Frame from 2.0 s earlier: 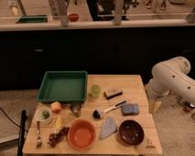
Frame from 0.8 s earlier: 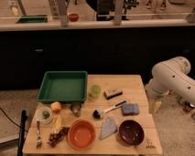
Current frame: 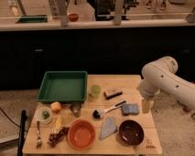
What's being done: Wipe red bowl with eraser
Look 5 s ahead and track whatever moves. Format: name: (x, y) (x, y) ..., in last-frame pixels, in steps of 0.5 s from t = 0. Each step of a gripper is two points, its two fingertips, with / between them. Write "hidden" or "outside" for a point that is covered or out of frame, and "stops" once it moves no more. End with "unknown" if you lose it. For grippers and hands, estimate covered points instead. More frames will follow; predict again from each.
robot's right gripper: (146, 113)/(139, 92) (140, 113)/(133, 92) (137, 112)/(129, 92) (135, 112)/(126, 92) (133, 111)/(124, 92) (133, 110)/(123, 91) (132, 109)/(122, 91) (131, 108)/(122, 90) (131, 106)/(122, 89) (131, 105)/(123, 88) (130, 104)/(122, 87)

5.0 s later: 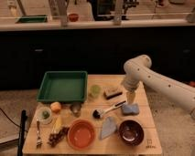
whiteboard eraser: (113, 93) (113, 93) (113, 93) (113, 93) (113, 93) (113, 93) (113, 93) (113, 95) (112, 96) (112, 97) (112, 98)
robot's right gripper: (130, 104)/(122, 87) (127, 104)/(119, 88) (124, 103)/(116, 87) (123, 102)/(114, 87) (120, 101)/(112, 86) (117, 100)/(111, 86) (119, 98)/(114, 89) (120, 98)/(115, 90) (119, 93)/(118, 91) (121, 91)/(120, 90) (122, 91)/(121, 90)

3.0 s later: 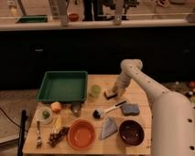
whiteboard eraser: (113, 93) (113, 95) (112, 96) (112, 97) (112, 98) (111, 99) (111, 100) (110, 101) (110, 102) (109, 103) (109, 104)
robot's right gripper: (119, 98)/(114, 89) (120, 98)/(115, 90) (119, 93)/(118, 91) (121, 91)/(120, 90) (122, 91)/(121, 90) (121, 91)/(120, 90) (120, 92)/(119, 91) (120, 95)/(119, 94) (118, 97)/(117, 96) (116, 99)/(115, 98) (114, 101)/(113, 100)

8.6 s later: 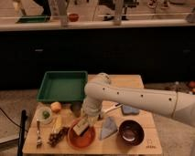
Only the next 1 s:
whiteboard eraser: (83, 127) (82, 131) (81, 133)
robot's right gripper: (88, 123)/(87, 122) (86, 126)/(84, 125) (86, 130)/(85, 129)

